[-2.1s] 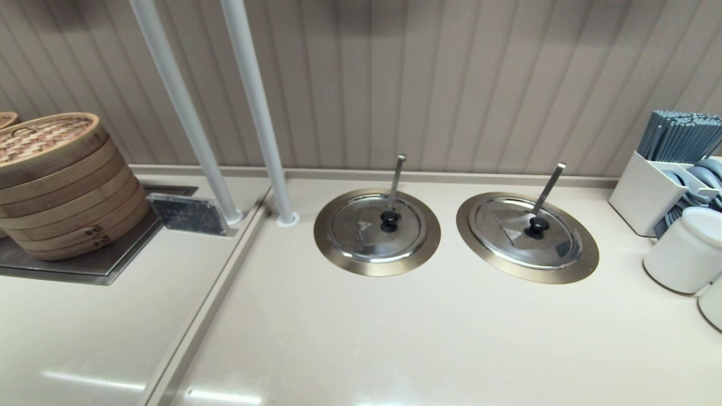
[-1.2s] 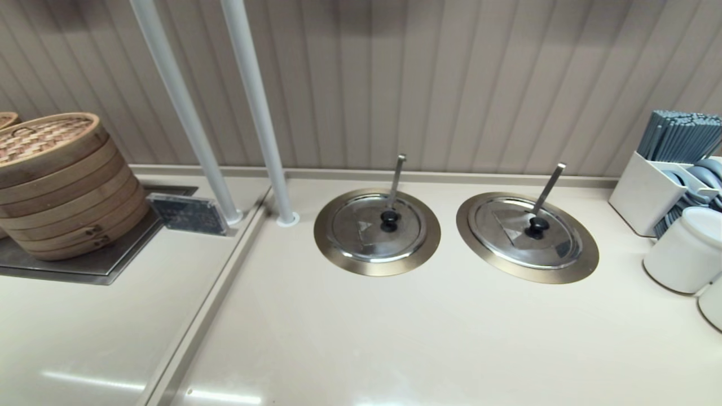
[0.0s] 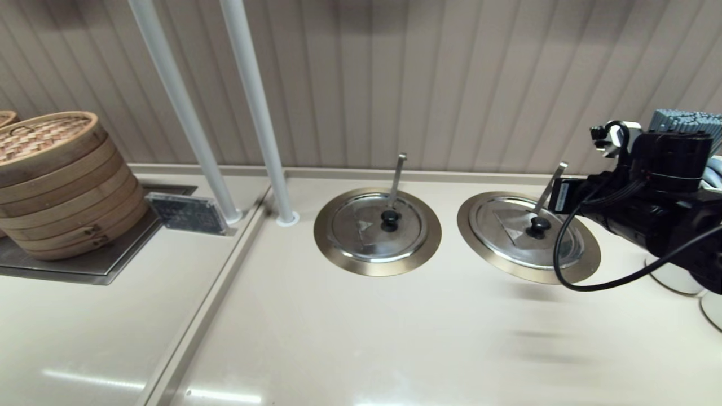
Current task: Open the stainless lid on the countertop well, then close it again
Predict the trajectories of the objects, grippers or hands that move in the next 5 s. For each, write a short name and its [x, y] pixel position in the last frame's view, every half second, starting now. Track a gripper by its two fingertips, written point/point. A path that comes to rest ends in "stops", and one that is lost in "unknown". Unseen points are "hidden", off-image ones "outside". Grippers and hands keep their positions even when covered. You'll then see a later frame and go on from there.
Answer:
robot's right gripper: [558, 186]/[559, 186] [552, 204]/[553, 204] [538, 210]/[564, 213] [529, 210]/[564, 215] [526, 218]/[561, 223] [522, 219]/[556, 224] [519, 217]/[552, 222] [513, 219]/[546, 223] [512, 217]/[545, 221] [515, 211]/[549, 215] [516, 208]/[549, 213]

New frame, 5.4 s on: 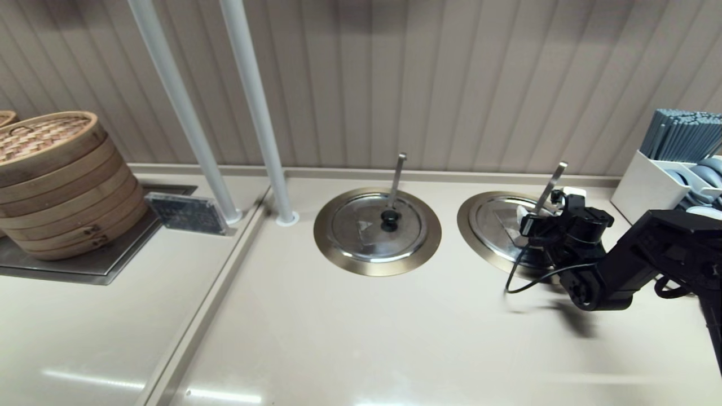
hinged stainless lid with black knob: [528, 230] [528, 229] [527, 228] [527, 227] [525, 223] [521, 220] [517, 218] [510, 216] [499, 218] [492, 223] [492, 223]
robot's right gripper: [520, 210]/[554, 215] [513, 214]/[546, 219] [512, 212]/[545, 217] [510, 208]/[544, 212] [507, 202]/[541, 207] [503, 198]/[538, 203] [495, 196]/[530, 200] [485, 198]/[520, 202] [468, 199]/[504, 201] [475, 177]/[514, 179] [525, 177]/[563, 182]

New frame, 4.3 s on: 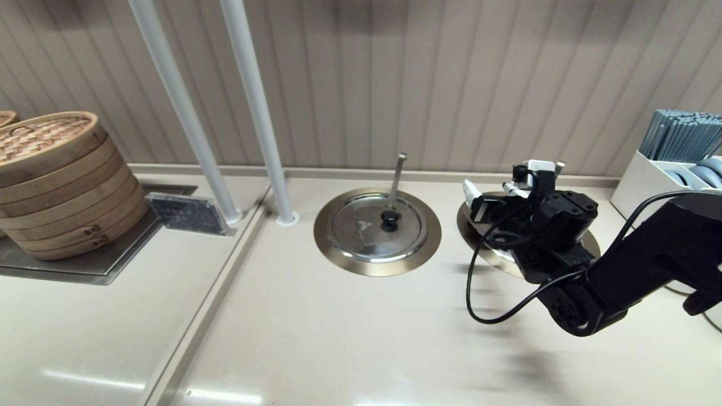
robot's right gripper: [468, 185]/[505, 187] [511, 175]/[550, 178] [524, 186]/[560, 192] [532, 184]/[566, 190] [525, 186]/[558, 191] [523, 183]/[555, 188] [531, 185]/[544, 187] [537, 186]/[538, 186] [547, 193]/[548, 193] [565, 186]/[566, 186] [565, 178]/[565, 178]

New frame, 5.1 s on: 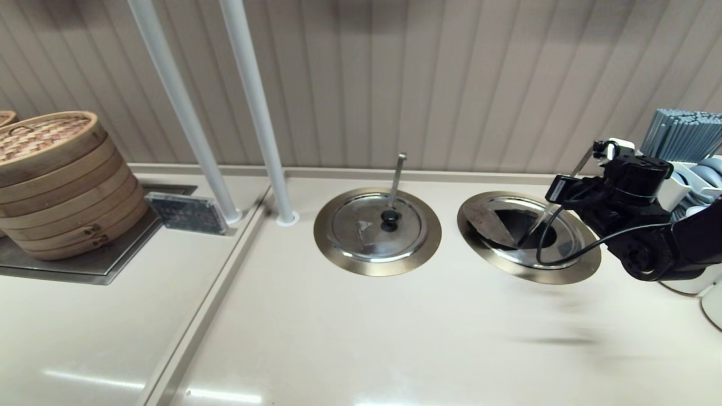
steel ladle: [560, 196] [574, 194] [569, 195] [567, 197] [569, 200] [570, 201] [561, 200] [546, 201] [546, 201] [557, 205] [564, 204]
robot's right gripper: [561, 179]/[562, 179] [568, 187]/[569, 187] [570, 185]/[571, 185] [560, 179]/[561, 180] [565, 188]/[566, 188] [575, 185]/[576, 185] [563, 181]/[564, 181] [548, 179]/[549, 179] [548, 179]/[549, 179] [560, 189]/[561, 189] [568, 189]/[569, 190]

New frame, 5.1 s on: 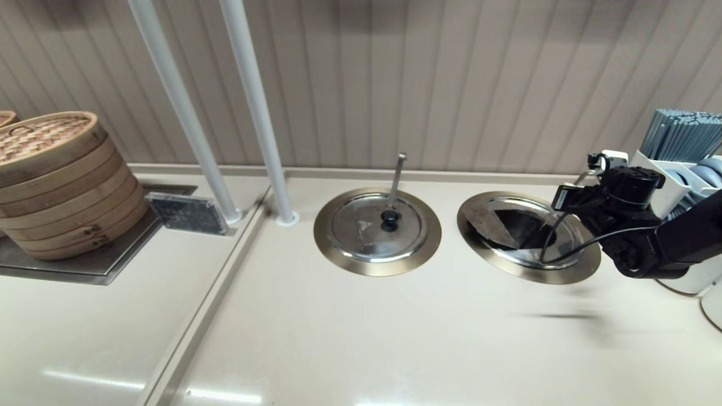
steel ladle: [565, 204] [548, 203] stops
robot's right gripper: [568, 188]/[569, 188] [555, 183]/[556, 183] [554, 181]/[555, 181] [545, 180]/[568, 183] [538, 180]/[573, 186] [512, 192]/[549, 195] [501, 197]/[541, 194] [484, 231]/[523, 216] [479, 247]/[516, 229] [479, 249]/[516, 231] [466, 249]/[503, 233]

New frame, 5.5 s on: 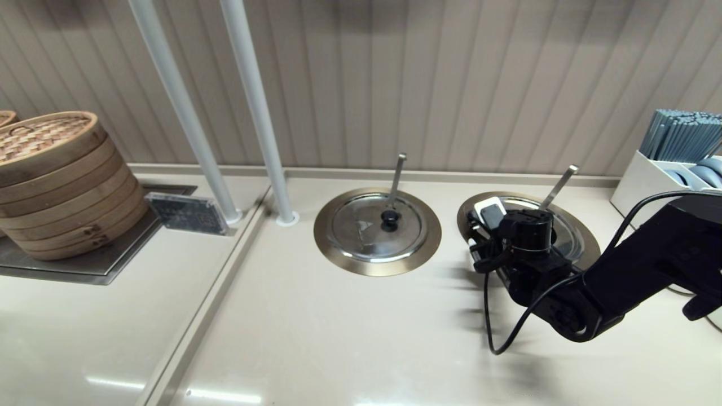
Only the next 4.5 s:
hinged stainless lid with black knob: [492, 223] [494, 222] [498, 220] [509, 217] [521, 217] [528, 228] stops
robot's right gripper: [475, 242]/[511, 228] [482, 234]/[520, 222] [489, 226]/[528, 214] [514, 207]/[556, 197] [548, 193]/[594, 184] [560, 189]/[608, 181] [556, 189]/[603, 181] [578, 180]/[584, 179] [619, 210]/[621, 209] outside

